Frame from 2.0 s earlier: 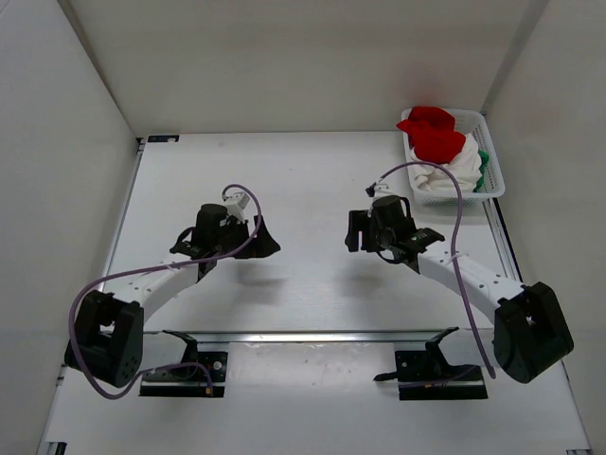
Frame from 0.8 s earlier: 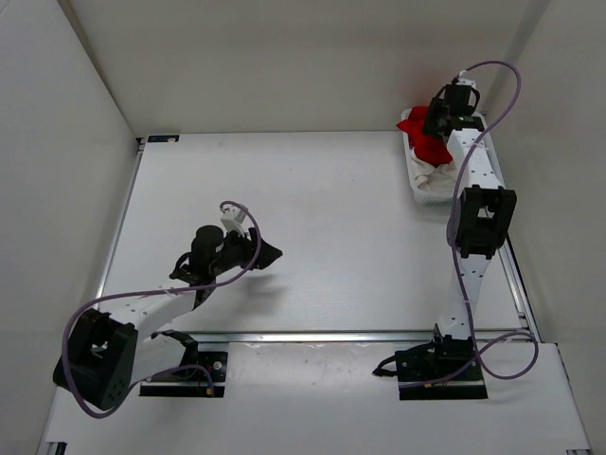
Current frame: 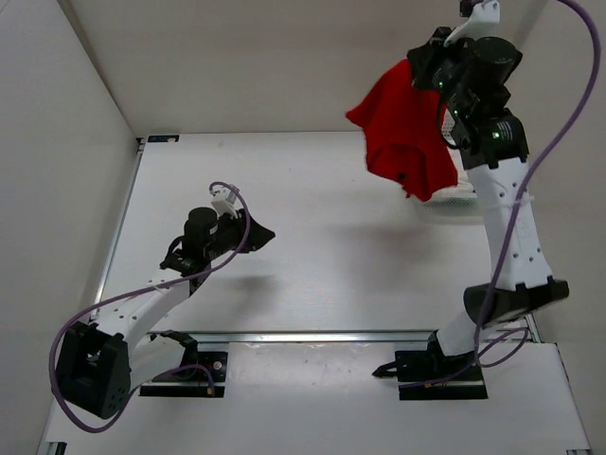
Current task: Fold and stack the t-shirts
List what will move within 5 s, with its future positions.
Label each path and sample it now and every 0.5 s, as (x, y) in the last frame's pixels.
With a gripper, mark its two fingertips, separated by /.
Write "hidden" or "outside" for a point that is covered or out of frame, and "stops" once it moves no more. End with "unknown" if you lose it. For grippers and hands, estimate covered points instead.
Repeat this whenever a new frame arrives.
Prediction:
red t-shirt: (405, 133) (322, 233) (324, 246) (324, 246) (324, 246) (323, 246) (322, 245) (326, 242) (330, 256) (335, 256) (326, 232)
robot's left gripper: (268, 234)/(274, 233) (241, 228)/(250, 225) (249, 256)/(260, 253) (240, 262)/(259, 257) (234, 264)/(247, 259) (236, 266)/(250, 261) (240, 265)/(255, 260) (240, 263)/(254, 258) (239, 259)/(258, 253) (262, 252)/(264, 251) (255, 126)/(255, 126)
robot's right gripper: (412, 52)/(416, 52) (360, 157)/(364, 159) (329, 202)/(332, 202) (285, 201)/(296, 196) (271, 210)/(280, 204) (265, 209)/(275, 203) (269, 198)/(271, 197) (326, 129)/(329, 129) (377, 243)/(380, 242) (394, 248)/(397, 248) (392, 138)/(394, 138)

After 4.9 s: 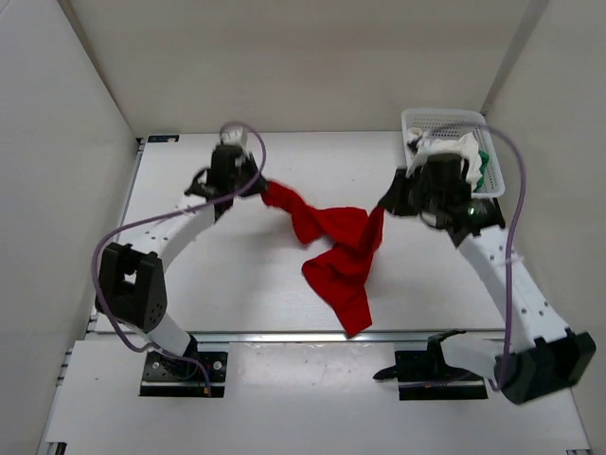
red t-shirt: (336, 249) (298, 188) (299, 228) (302, 230) (302, 231) (302, 231) (302, 231) (302, 231) (302, 231) (298, 235) (298, 235)
robot's left gripper: (266, 182)/(266, 182) (186, 163)/(191, 160) (203, 230)/(215, 223) (209, 229)/(218, 223) (205, 227)/(212, 223) (202, 228)/(209, 224) (204, 229)/(211, 225) (203, 230)/(209, 227) (207, 226)/(207, 226) (198, 247)/(205, 243) (196, 253)/(207, 246)
robot's right gripper: (380, 202)/(382, 202) (388, 138)/(391, 137) (360, 281)/(362, 280) (372, 287)/(375, 286) (366, 288)/(368, 288) stops

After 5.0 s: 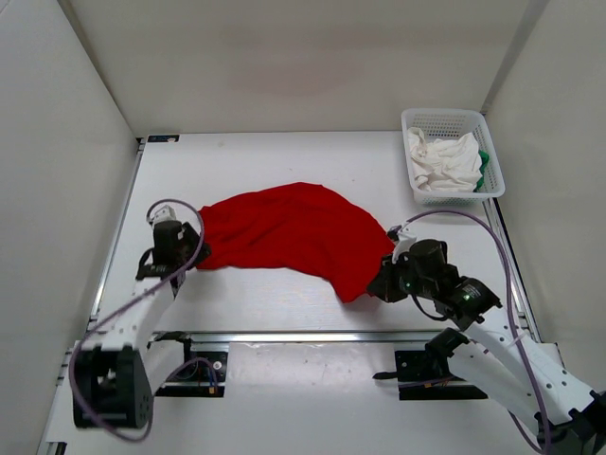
red t-shirt: (298, 235) (296, 235) (293, 231) (290, 227) (280, 227) (279, 225) (292, 215) (296, 211) (296, 211) (293, 210) (286, 213)
robot's left gripper: (196, 253)/(207, 246) (196, 223)/(212, 213) (213, 199)/(213, 199) (200, 144)/(200, 144) (192, 155)/(192, 155) (216, 160)/(216, 160) (211, 153)/(223, 147) (217, 200)/(229, 192) (232, 197)/(232, 197) (215, 185)/(215, 185) (206, 221)/(217, 215)
robot's right gripper: (366, 288)/(368, 288) (360, 286)/(361, 285) (360, 281)/(362, 281) (365, 271)/(367, 270) (372, 277)/(374, 276) (372, 279)/(375, 279) (371, 277)/(374, 276) (369, 276)/(371, 276) stops

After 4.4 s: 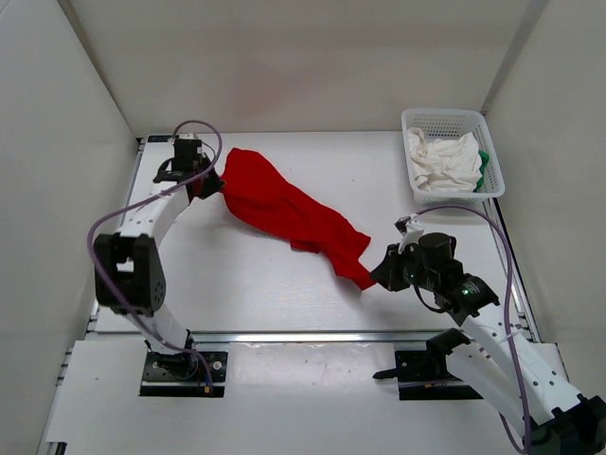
red t-shirt: (294, 209) (287, 212) (281, 215) (276, 217) (276, 217) (287, 221) (306, 218) (302, 190) (298, 163) (297, 168) (301, 230)
robot's left gripper: (220, 187)/(220, 187) (206, 217)/(215, 213) (182, 233)/(190, 227) (187, 250)/(194, 244) (192, 240)/(193, 240) (197, 227)/(197, 227) (177, 168)/(177, 168) (201, 139)/(201, 139) (134, 51)/(134, 51) (176, 188)/(176, 188) (184, 246)/(184, 246)
robot's right gripper: (370, 275)/(372, 274) (366, 277)/(368, 277) (360, 281)/(362, 280) (356, 285)/(358, 284) (356, 285)/(358, 285) (372, 267)/(374, 266) (422, 186)/(425, 186) (372, 115)/(375, 115) (457, 13)/(460, 13) (408, 216)/(411, 216) (408, 265)/(411, 265)

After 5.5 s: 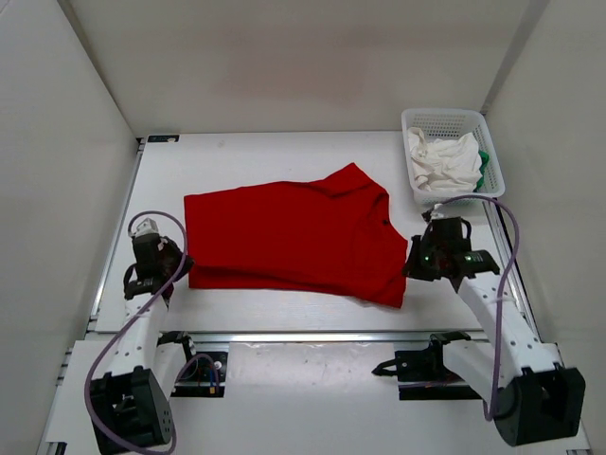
red t-shirt: (299, 237) (298, 231) (296, 227) (296, 227) (296, 225) (296, 224) (296, 222) (296, 223) (297, 224) (300, 229) (301, 229)
robot's left gripper: (190, 258)/(190, 258) (190, 258)/(190, 258) (185, 246)/(185, 246) (180, 246)/(186, 239) (200, 273)/(206, 266) (205, 267)/(205, 267) (196, 260)/(196, 260) (190, 259)/(195, 253) (237, 258)/(242, 255) (228, 263)/(235, 258) (235, 261)/(243, 256)
robot's right gripper: (403, 271)/(405, 272) (398, 222)/(400, 223) (386, 195)/(388, 195) (388, 196)/(397, 198) (401, 255)/(411, 260) (399, 251)/(402, 253) (402, 230)/(404, 231) (399, 233)/(403, 235) (377, 252)/(379, 253) (378, 258)/(384, 260) (352, 244)/(358, 246)

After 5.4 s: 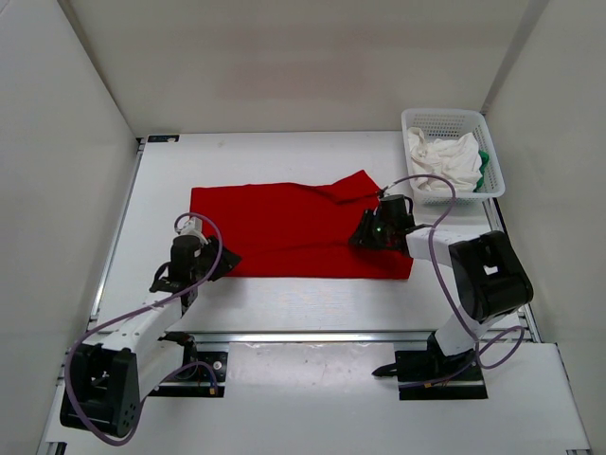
red t-shirt: (301, 229) (301, 229) (300, 229) (300, 229) (300, 229) (300, 229) (300, 229) (300, 230) (299, 232) (301, 239) (301, 243)
robot's left gripper: (232, 262)/(239, 257) (234, 262)/(241, 257) (231, 253)/(239, 249) (208, 213)/(212, 209) (192, 202)/(198, 196) (189, 202)/(198, 194) (190, 191)/(196, 186) (194, 190)/(194, 190) (190, 192)/(190, 192) (184, 191)/(184, 191) (185, 225)/(186, 225)
robot's right gripper: (349, 241)/(355, 243) (343, 222)/(345, 223) (341, 212)/(345, 213) (376, 195)/(383, 198) (371, 189)/(378, 193) (373, 185)/(375, 186) (372, 186)/(373, 187) (372, 180)/(373, 181) (379, 185)/(381, 186) (398, 208)/(400, 209) (394, 260)/(396, 261)

